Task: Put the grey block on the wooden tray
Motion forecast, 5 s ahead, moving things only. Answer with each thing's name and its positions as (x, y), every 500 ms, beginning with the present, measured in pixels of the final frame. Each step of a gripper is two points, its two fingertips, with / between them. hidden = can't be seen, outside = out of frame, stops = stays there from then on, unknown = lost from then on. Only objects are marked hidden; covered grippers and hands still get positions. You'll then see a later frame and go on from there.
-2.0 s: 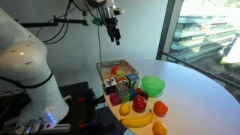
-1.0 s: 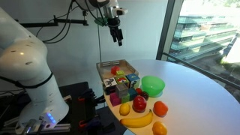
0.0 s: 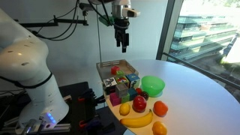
grey block: (122, 90) (122, 90) (122, 90) (122, 90) (122, 90) (122, 90) (122, 90) (122, 90) (122, 88) (122, 83) (122, 76)
gripper: (123, 53)/(118, 47) (122, 63)/(118, 57) (122, 77)/(117, 70) (121, 81)/(115, 74) (121, 82)/(115, 74) (123, 84)/(117, 77) (124, 89)/(118, 81) (124, 92)/(118, 84) (123, 93)/(120, 87) (123, 87)/(120, 83) (124, 76)/(121, 73)

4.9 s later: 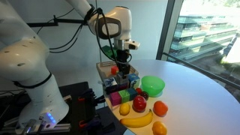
grey block: (122, 78) (123, 71) (122, 69) (124, 66) (129, 67) (127, 70) stops
gripper: (124, 79)/(120, 75) (124, 71)/(121, 68) (123, 70)/(121, 66) (126, 68)/(123, 65) (130, 68)/(127, 65) (131, 69)/(128, 65) (129, 69)/(125, 64) (129, 68)/(124, 64) (128, 68)/(124, 64) (126, 67)/(122, 62) (122, 63)/(118, 58)

